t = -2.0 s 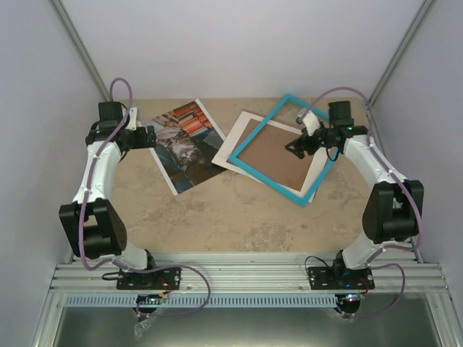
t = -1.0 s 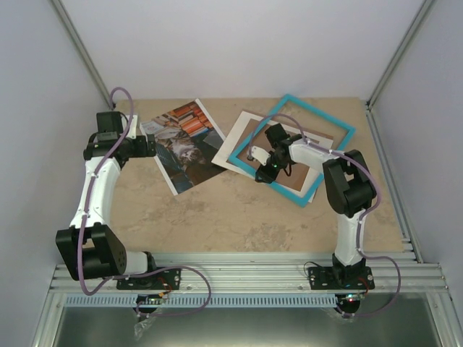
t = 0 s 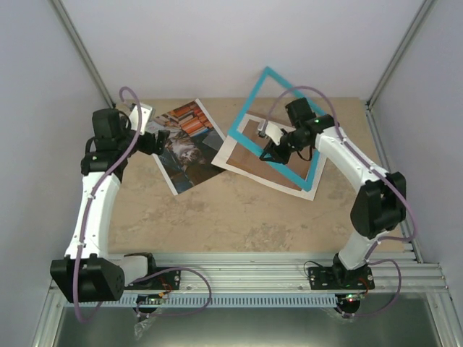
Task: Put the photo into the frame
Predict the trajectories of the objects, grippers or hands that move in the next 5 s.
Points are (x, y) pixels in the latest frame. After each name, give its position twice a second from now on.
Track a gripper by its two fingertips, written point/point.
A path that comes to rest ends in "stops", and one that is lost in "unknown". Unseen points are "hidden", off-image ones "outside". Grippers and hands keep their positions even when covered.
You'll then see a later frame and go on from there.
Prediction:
teal wooden picture frame: (282, 125) (257, 116) (232, 107) (226, 119) (220, 124) (213, 140) (227, 120) (190, 135) (180, 153) (170, 169) (170, 174)
robot's left gripper: (143, 122)/(170, 133) (175, 96)/(196, 125) (186, 70)/(206, 102) (198, 79)/(203, 97) (204, 94)/(205, 100) (199, 104)/(201, 111) (179, 85)/(185, 92) (133, 130)/(139, 129) (131, 161)/(137, 159) (123, 179)/(128, 177) (118, 183)/(122, 181)
robot's right gripper: (261, 158)/(263, 153) (258, 148)/(258, 142) (254, 159)/(251, 152) (250, 175)/(246, 168) (251, 178)/(247, 172) (276, 142)/(274, 106) (297, 101)/(311, 77) (292, 127)/(308, 110) (288, 157)/(301, 143) (289, 149)/(302, 139) (302, 144)/(317, 139)

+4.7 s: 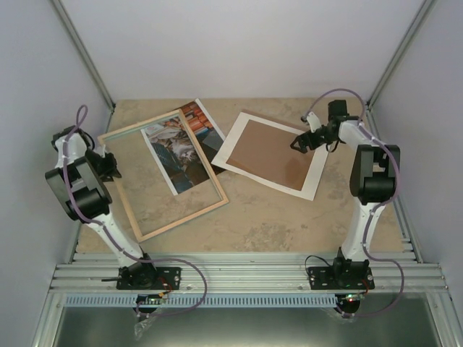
teal wooden picture frame: (162, 171) (177, 177) (203, 171) (204, 172) (196, 176) stops
cat photo print: (186, 146) (186, 146) (190, 145) (194, 144) stops
white mat border: (275, 153) (279, 153) (309, 150) (314, 150) (314, 150) (314, 150) (314, 150) (314, 150) (316, 149) stops
brown backing board: (276, 151) (279, 150) (303, 147) (307, 146) stops
clear plastic pane: (275, 153) (278, 152) (301, 148) stops
robot's left gripper: (115, 180)/(120, 177) (132, 180)/(136, 178) (159, 168)/(164, 167) (163, 166)/(167, 165) (145, 169)/(157, 167) (189, 119)/(207, 120) (238, 144)/(253, 138) (243, 143)/(255, 135) (249, 142)/(256, 135) (254, 136)/(259, 128) (252, 141)/(257, 133)
robot's right gripper: (292, 146)/(306, 139) (305, 146)/(320, 143) (315, 151)/(330, 149) (316, 154)/(331, 150) (314, 157)/(328, 153) (312, 155)/(324, 152) (312, 152)/(321, 150) (316, 151)/(321, 150) (316, 149)/(320, 148) stops

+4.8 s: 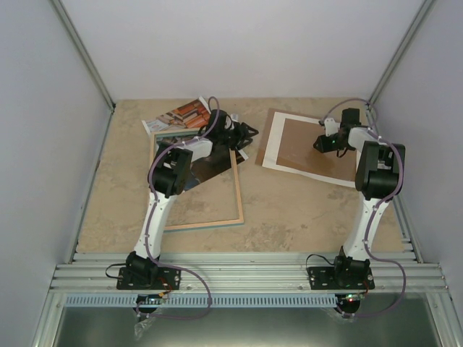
teal wooden picture frame: (193, 177) (193, 178) (193, 178) (193, 178) (193, 178) (193, 178) (193, 178) (193, 178) (193, 178) (202, 175) (227, 168)
white mat border: (318, 149) (318, 149) (318, 149) (317, 149) (305, 152) (300, 155) (300, 156) (300, 156) (300, 156) (303, 156) (319, 154)
brown backing board: (311, 146) (311, 146) (311, 146) (311, 146) (311, 146) (311, 146) (311, 146) (311, 146) (311, 146) (311, 146) (324, 142)
clear plastic pane: (305, 147) (305, 147) (305, 146) (303, 134) (295, 123) (291, 117) (290, 114) (283, 99) (268, 92) (246, 110) (237, 121)
robot's left gripper: (252, 141)/(257, 133) (258, 142)/(260, 137) (260, 138)/(260, 138) (263, 109)/(263, 109) (245, 106)/(245, 106) (235, 100)/(235, 100) (232, 92)/(233, 92) (172, 86)/(194, 95) (131, 155)/(151, 146) (148, 184)/(162, 175) (184, 168)/(197, 161)
robot's right gripper: (314, 147)/(318, 146) (313, 147)/(317, 146) (308, 147)/(316, 146) (325, 113)/(341, 101) (331, 106)/(346, 86) (332, 110)/(336, 100) (330, 105)/(330, 105) (332, 96)/(333, 95) (304, 96)/(304, 96) (281, 111)/(281, 110) (279, 120)/(279, 120)

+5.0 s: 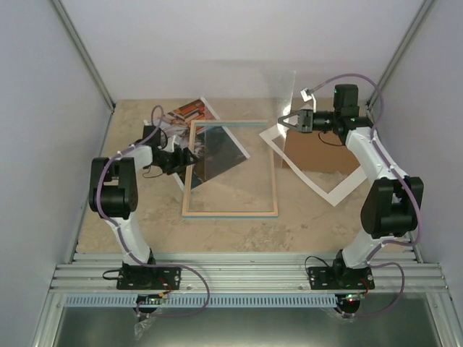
teal wooden picture frame: (230, 168) (230, 168) (229, 168) (226, 170) (222, 172) (220, 173) stops
clear plastic pane: (237, 121) (224, 133) (221, 137) (218, 136) (215, 135) (214, 142) (217, 162) (219, 170) (220, 172) stops
robot's left gripper: (183, 167)/(197, 160) (154, 151)/(170, 142) (153, 157)/(170, 148) (147, 154)/(166, 145) (146, 154)/(165, 145) (136, 145)/(155, 135) (126, 160)/(142, 146) (140, 159)/(157, 149) stops
robot's right gripper: (279, 121)/(279, 121) (266, 124)/(266, 124) (264, 128)/(264, 128) (251, 134)/(251, 134) (261, 134)/(261, 134) (247, 112)/(247, 112) (242, 151)/(242, 151) (246, 152)/(246, 152) (252, 157)/(252, 157) stops

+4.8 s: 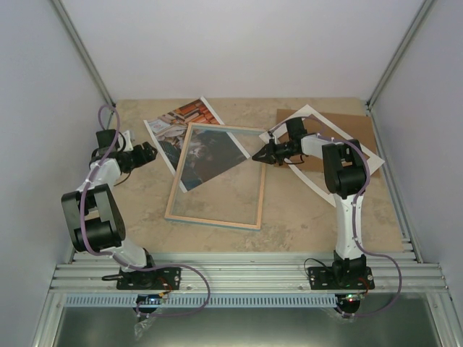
robot's left gripper: (139, 160)/(156, 151) (139, 161)/(157, 152) (139, 162)/(157, 152) (140, 162)/(158, 153) (138, 161)/(158, 151) (145, 153)/(166, 148) (155, 141)/(178, 138) (159, 152)/(182, 151) stops
robot's right gripper: (253, 159)/(253, 159) (253, 159)/(253, 159) (254, 161)/(254, 161) (252, 158)/(256, 162) (253, 147)/(265, 154) (260, 137)/(272, 139) (285, 123)/(296, 120) (309, 134)/(322, 127) (297, 142)/(308, 131) (276, 155)/(286, 143) (288, 142)/(298, 134)

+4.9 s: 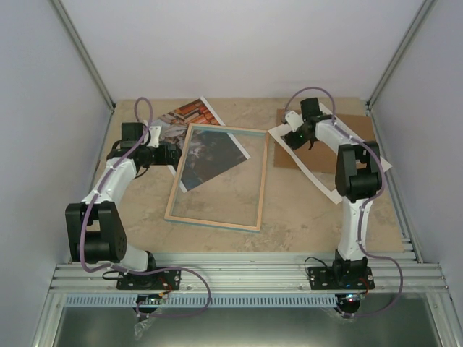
white mat border: (329, 151) (329, 151) (329, 151) (333, 150) (317, 124) (290, 129) (259, 148) (229, 166) (221, 172) stops
robot's left gripper: (159, 153)/(182, 153) (159, 154)/(182, 154) (158, 157)/(181, 156) (158, 157)/(181, 155) (156, 151)/(179, 149) (112, 135)/(135, 124) (102, 139)/(125, 126) (107, 147)/(130, 135) (108, 150)/(131, 138) (108, 150)/(131, 139) (132, 151)/(155, 147)
robot's right gripper: (286, 143)/(297, 134) (281, 143)/(293, 135) (280, 146)/(290, 138) (288, 142)/(288, 142) (292, 92)/(293, 91) (251, 84)/(251, 84) (247, 101)/(247, 101) (262, 141)/(262, 141) (259, 153)/(259, 153) (255, 144)/(260, 156) (257, 135)/(270, 149)

